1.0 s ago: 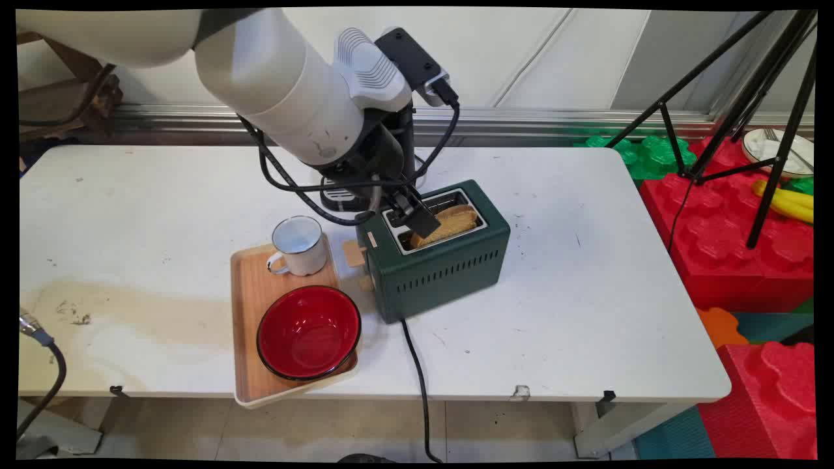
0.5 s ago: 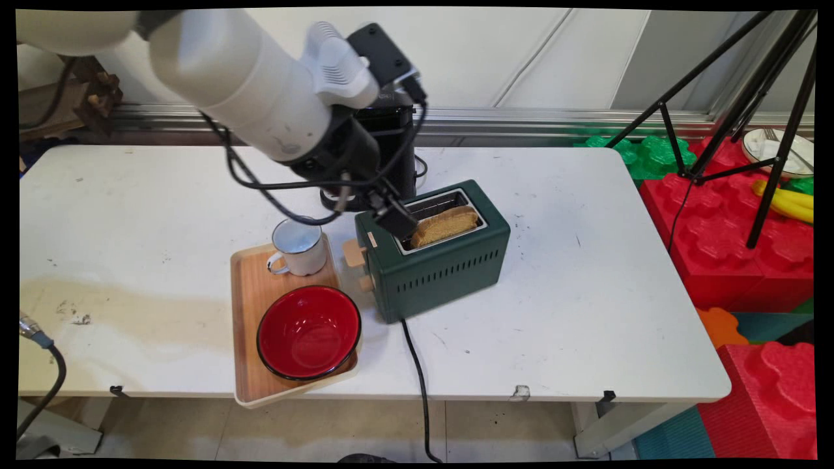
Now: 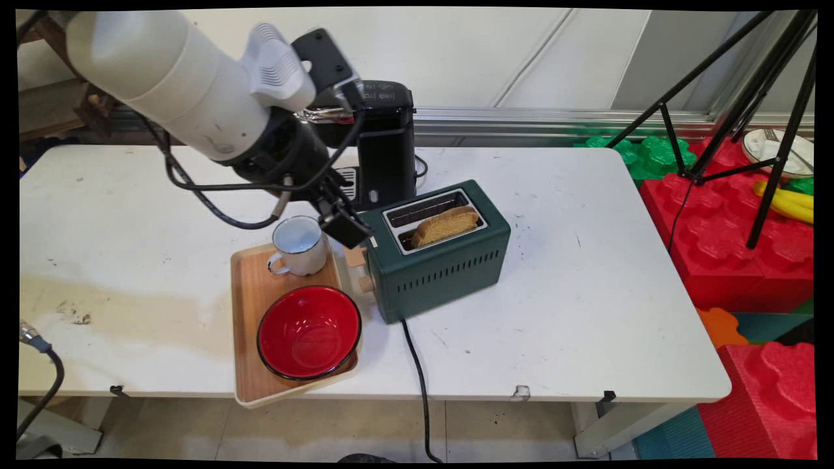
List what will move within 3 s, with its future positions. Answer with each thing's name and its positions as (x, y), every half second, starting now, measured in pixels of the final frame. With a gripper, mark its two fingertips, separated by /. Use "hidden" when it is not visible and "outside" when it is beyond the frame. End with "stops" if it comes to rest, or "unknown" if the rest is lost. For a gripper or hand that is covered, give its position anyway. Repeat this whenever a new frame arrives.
black robot gripper: (360, 242)/(365, 234) (341, 245)/(348, 238) (332, 236)/(338, 231) (336, 241)/(341, 235) (345, 252)/(351, 247) (353, 261)/(358, 256) (356, 267)/(362, 262)

